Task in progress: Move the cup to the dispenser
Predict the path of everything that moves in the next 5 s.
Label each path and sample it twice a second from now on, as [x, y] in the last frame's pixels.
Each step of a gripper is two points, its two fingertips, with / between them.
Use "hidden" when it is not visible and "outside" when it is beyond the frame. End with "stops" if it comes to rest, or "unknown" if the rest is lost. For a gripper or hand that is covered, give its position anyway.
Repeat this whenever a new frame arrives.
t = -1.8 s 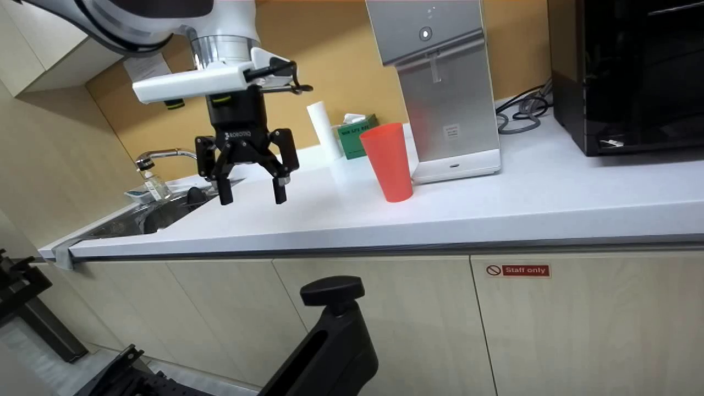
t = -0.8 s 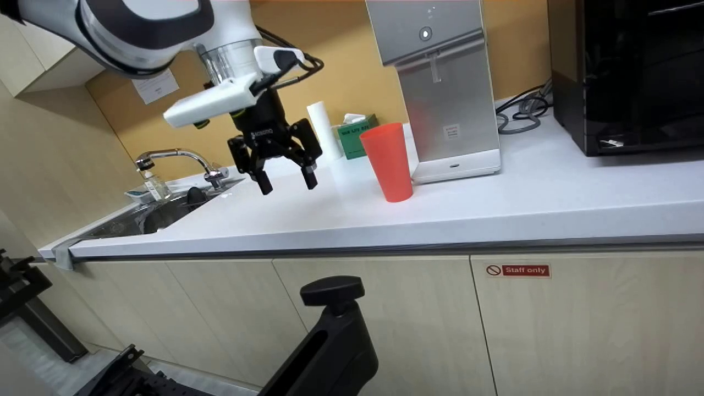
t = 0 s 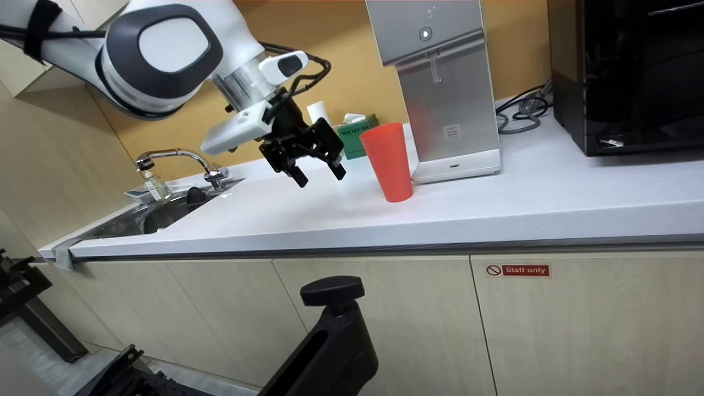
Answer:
gripper: [343, 176]/[307, 184] [374, 144]/[342, 152] [406, 149]/[372, 154] [383, 165]/[354, 166] [382, 164]/[352, 167] [384, 160]/[354, 167] [390, 138]/[360, 148] [392, 131]/[361, 141] [388, 137]/[358, 144] [396, 136]/[366, 142] [406, 136]/[380, 139]

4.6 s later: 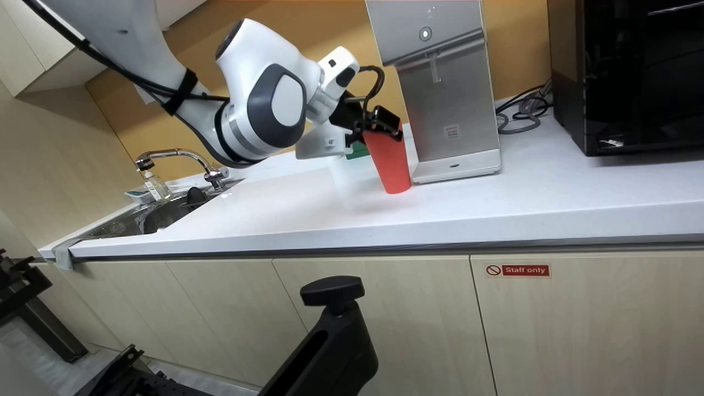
red plastic cup: [388, 154] [391, 153] [386, 156] [383, 136] [382, 123] [393, 105] [406, 110] [416, 114] [423, 120] [431, 125] [441, 129]
gripper: [400, 137]/[369, 142] [405, 135]/[381, 138] [398, 137]/[374, 141] [390, 107]/[366, 116] [391, 102]/[367, 112] [401, 81]/[376, 93] [416, 89]/[391, 99] [429, 94]/[403, 104] [435, 100]/[408, 108] [439, 106]/[411, 112] [456, 107]/[427, 112]

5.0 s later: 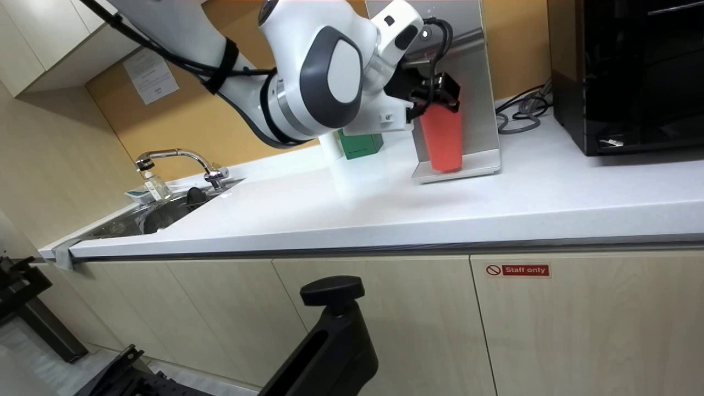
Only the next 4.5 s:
gripper: [456, 107]/[427, 112] [462, 113]/[432, 117] [459, 112]/[428, 120] [454, 112]/[424, 121] [453, 111]/[423, 120] [457, 107]/[418, 119] [461, 101]/[421, 114] [459, 124]/[420, 133] [452, 138]/[414, 146] [411, 161]/[376, 169]

